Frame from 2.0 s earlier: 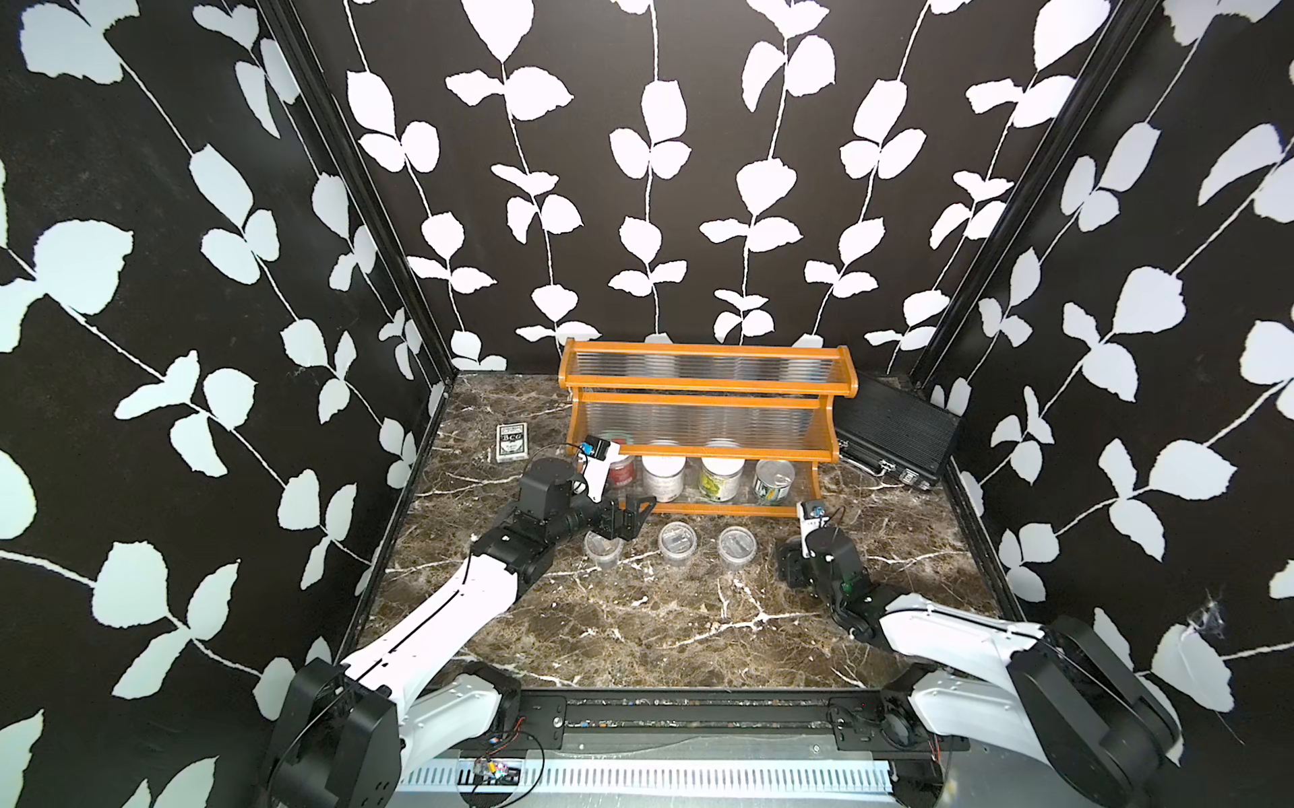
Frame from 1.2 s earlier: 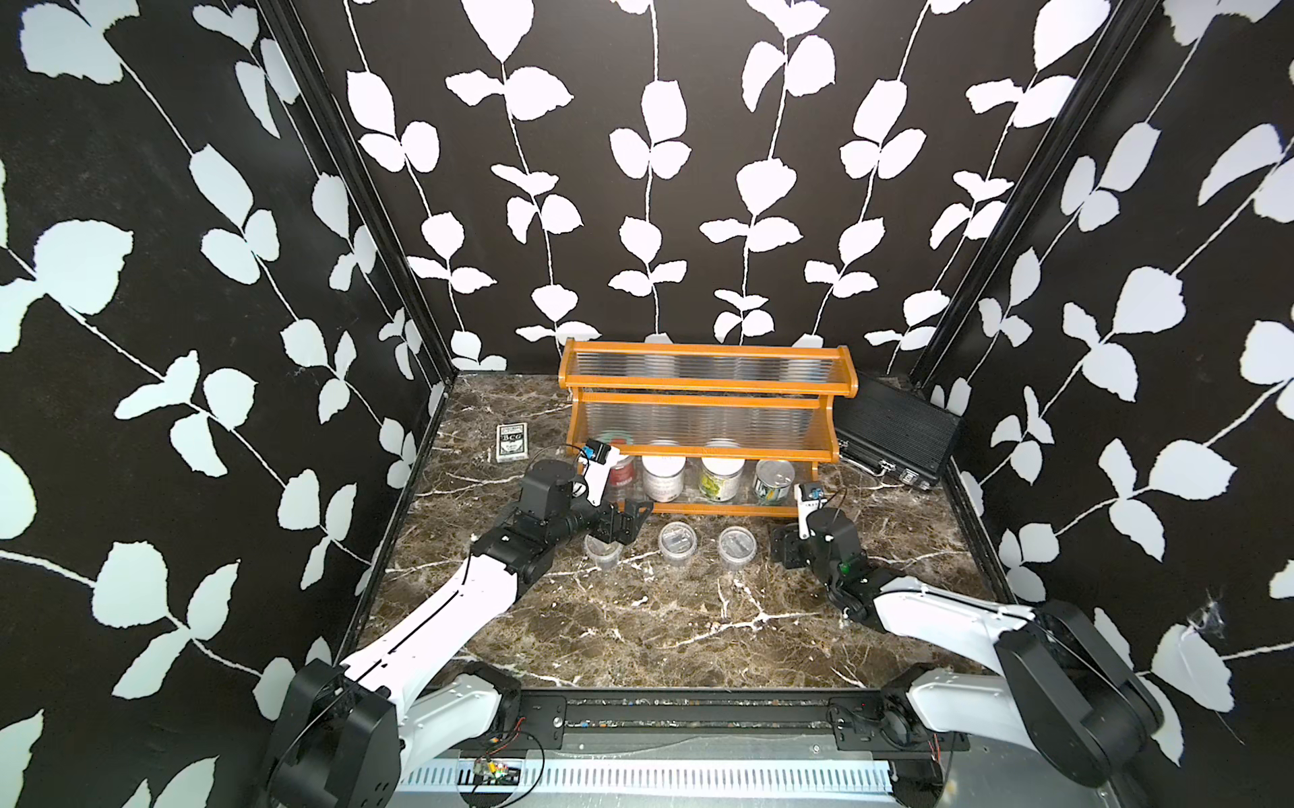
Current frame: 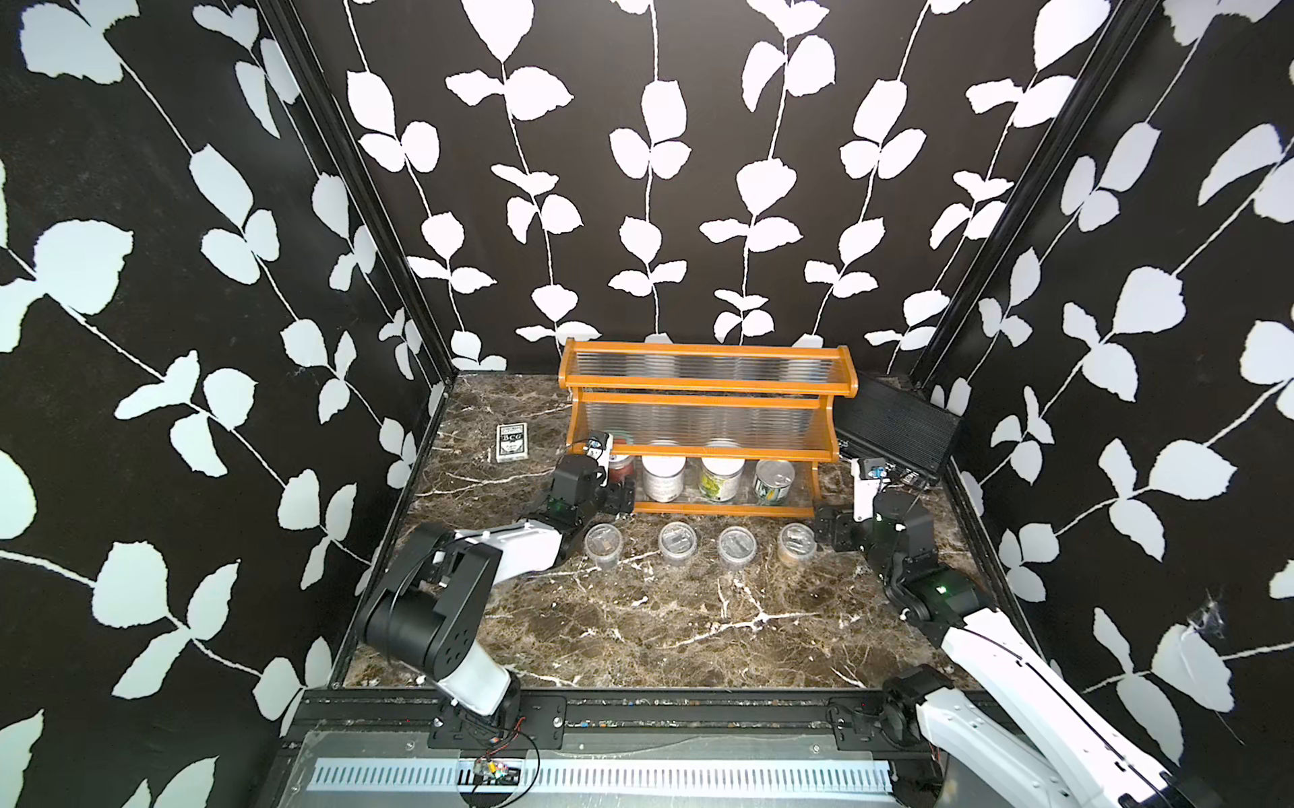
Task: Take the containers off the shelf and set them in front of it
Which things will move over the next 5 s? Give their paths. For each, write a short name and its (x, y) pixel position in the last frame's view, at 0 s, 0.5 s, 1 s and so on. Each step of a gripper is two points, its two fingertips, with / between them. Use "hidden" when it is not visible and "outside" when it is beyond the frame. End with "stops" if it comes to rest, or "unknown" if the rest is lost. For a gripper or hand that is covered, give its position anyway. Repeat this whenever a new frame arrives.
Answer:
red jar with tomato lid: (615, 465) (615, 464) (615, 462) (615, 461) (616, 464) (613, 470) (609, 488) (611, 526) (613, 574) (611, 591) (602, 601)
left gripper: (592, 479)/(635, 483) (595, 469)/(638, 471) (596, 464)/(637, 467) (597, 463)/(633, 468) (597, 467)/(634, 473) (593, 476)/(630, 482) (589, 493)/(628, 500) (593, 529)/(631, 538) (594, 576)/(633, 588) (593, 592)/(629, 606) (583, 598)/(623, 612)
right gripper: (813, 511)/(851, 507) (819, 506)/(857, 504) (818, 502)/(857, 500) (817, 501)/(855, 499) (816, 501)/(854, 498) (811, 501)/(849, 496) (800, 504)/(838, 495) (781, 509)/(818, 496) (762, 515)/(799, 501) stops

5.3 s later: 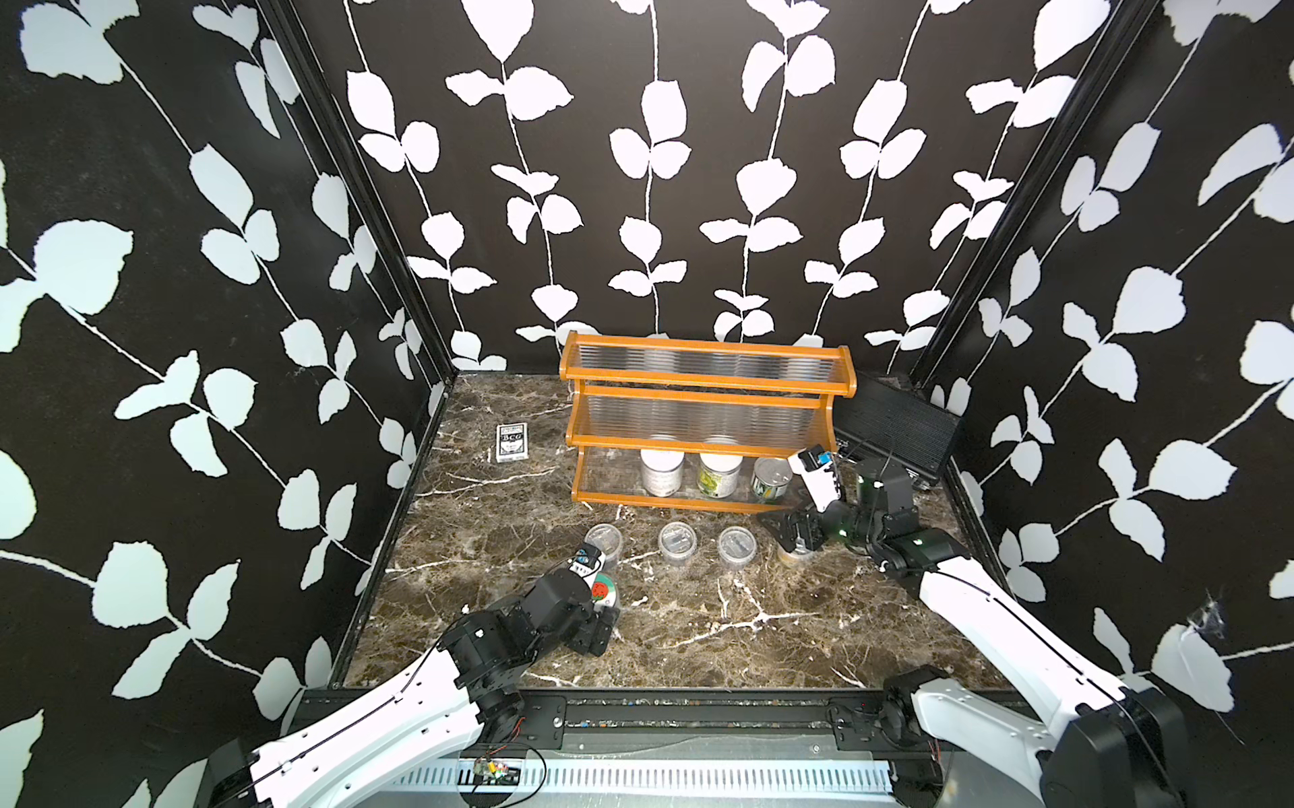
white jar: (661, 467) (661, 467) (661, 467) (661, 467) (662, 465) (663, 463) (667, 465) (661, 479) (660, 506) (673, 571) (673, 606)
left gripper: (576, 598)/(621, 612) (572, 586)/(617, 598) (606, 534)/(651, 546) (636, 492)/(680, 502) (647, 472)/(693, 479) (649, 464)/(693, 470) (651, 467)/(692, 473) (643, 483)/(683, 491) (641, 507)/(681, 520) (653, 566)/(688, 587) (656, 598)/(689, 623)

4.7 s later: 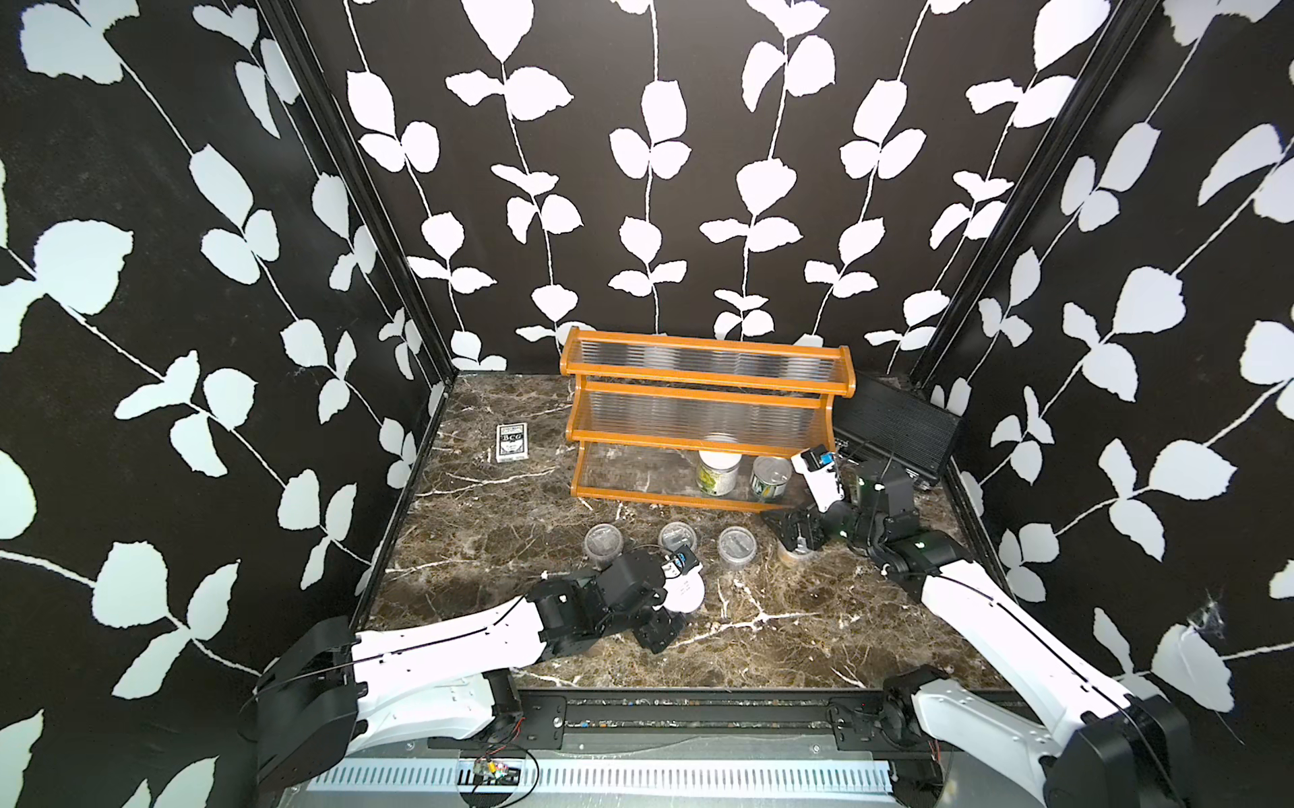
green-labelled jar with white lid: (718, 465) (718, 465) (718, 465) (718, 465) (718, 465) (718, 465) (716, 465) (712, 466) (708, 476) (717, 508) (743, 571)
left gripper: (659, 594)/(692, 618) (653, 602)/(687, 628) (654, 578)/(691, 606) (638, 535)/(677, 558) (612, 501)/(654, 514) stops
right gripper: (760, 515)/(797, 501) (764, 519)/(801, 505) (754, 519)/(790, 505) (726, 518)/(763, 504) (695, 501)/(735, 492) (686, 474)/(731, 469) (686, 463)/(732, 461) (688, 464)/(730, 463) (684, 482)/(726, 476) (695, 519)/(735, 507) (722, 586)/(761, 566)

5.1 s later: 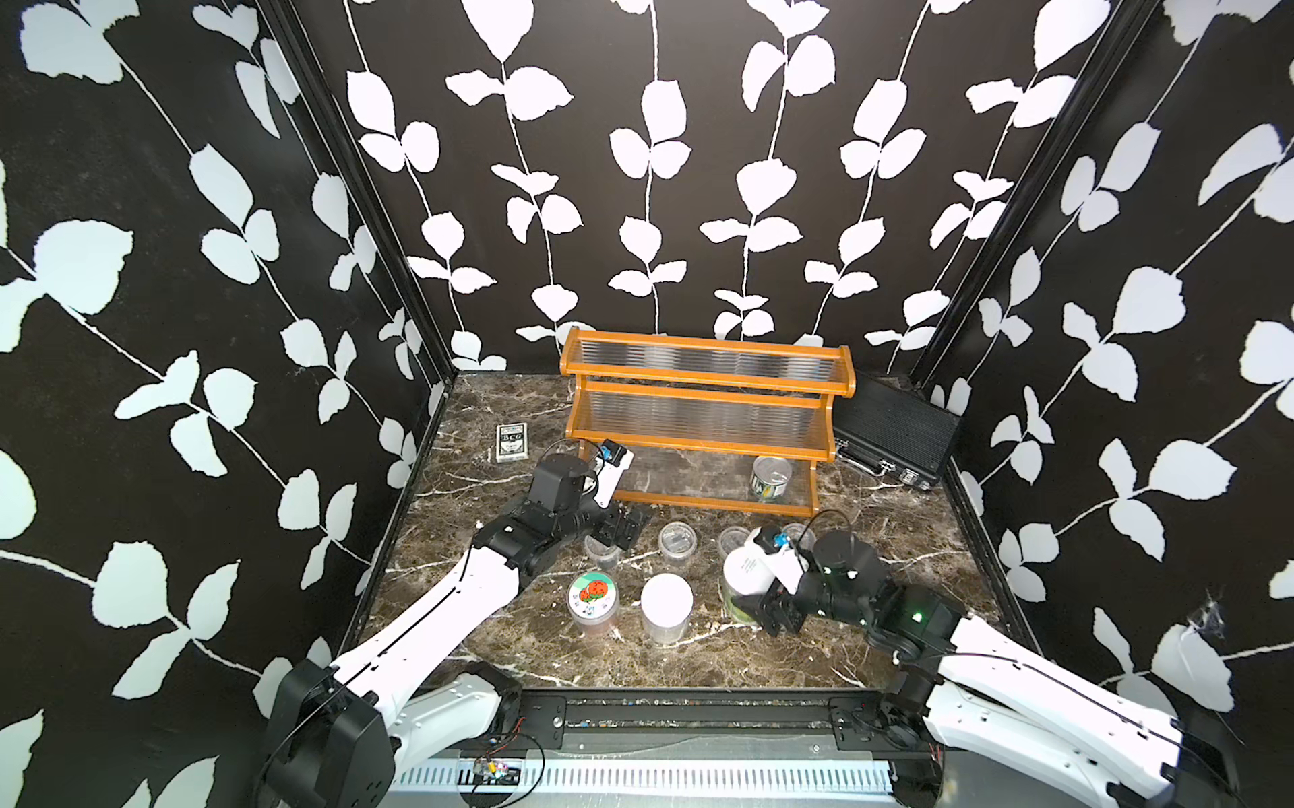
dark can with silver lid: (770, 479) (770, 479) (770, 479) (770, 479) (770, 479) (770, 479) (770, 479) (771, 479) (775, 489) (792, 526) (808, 569)
right gripper: (728, 600)/(766, 578) (727, 606)/(766, 582) (726, 612)/(766, 587) (731, 595)/(772, 572) (752, 517)/(793, 507) (748, 483)/(791, 481) (746, 469)/(789, 470) (749, 470)/(789, 472) (752, 486)/(793, 484) (772, 527)/(811, 522) (788, 572)/(829, 565)

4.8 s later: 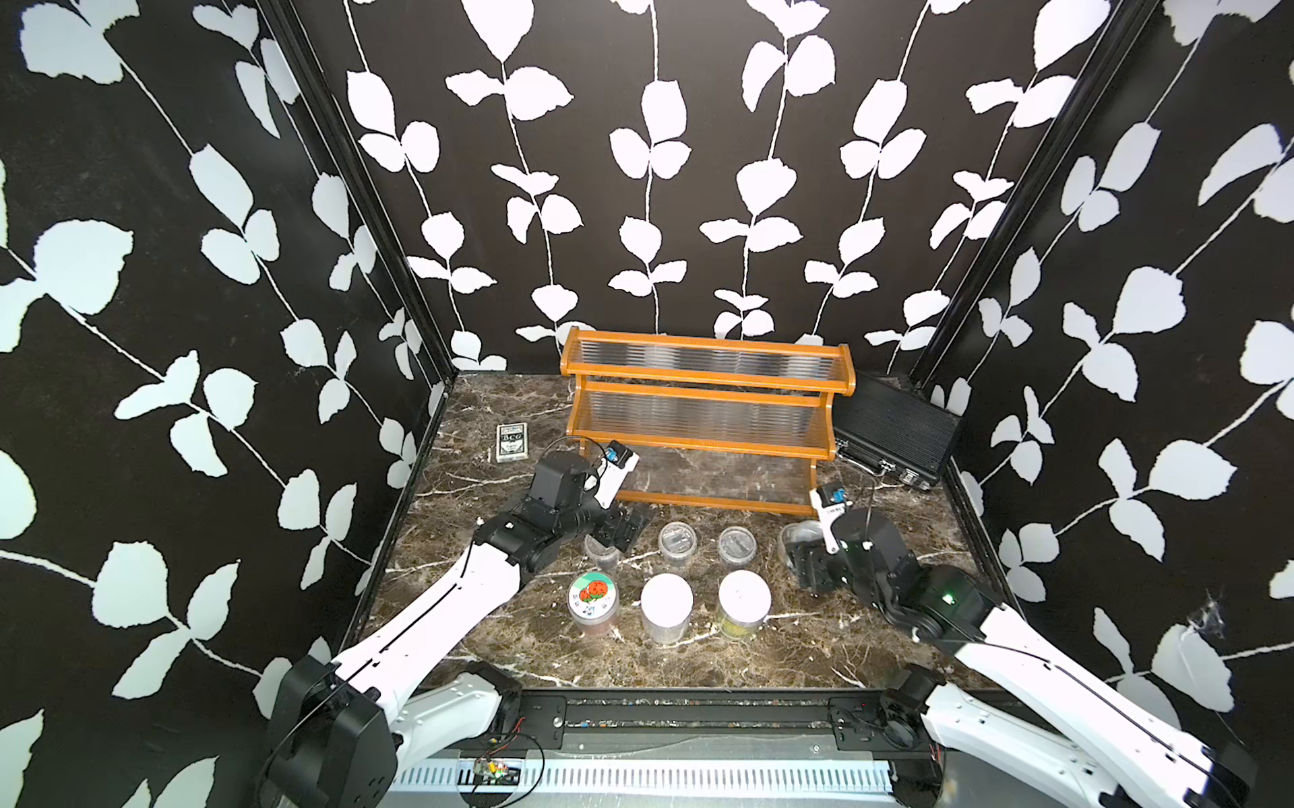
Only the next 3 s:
dark can with silver lid: (805, 549) (813, 592) (809, 606) stops
left gripper: (615, 499)/(657, 513) (615, 499)/(657, 513) (613, 505)/(655, 519) (611, 507)/(653, 521) (574, 504)/(616, 520) (527, 493)/(571, 501) (501, 483)/(551, 485)
right gripper: (786, 551)/(825, 545) (791, 596)/(833, 588) (784, 604)/(829, 598) (780, 606)/(835, 600) (799, 560)/(845, 551) (837, 518)/(879, 513) (857, 496)/(901, 496)

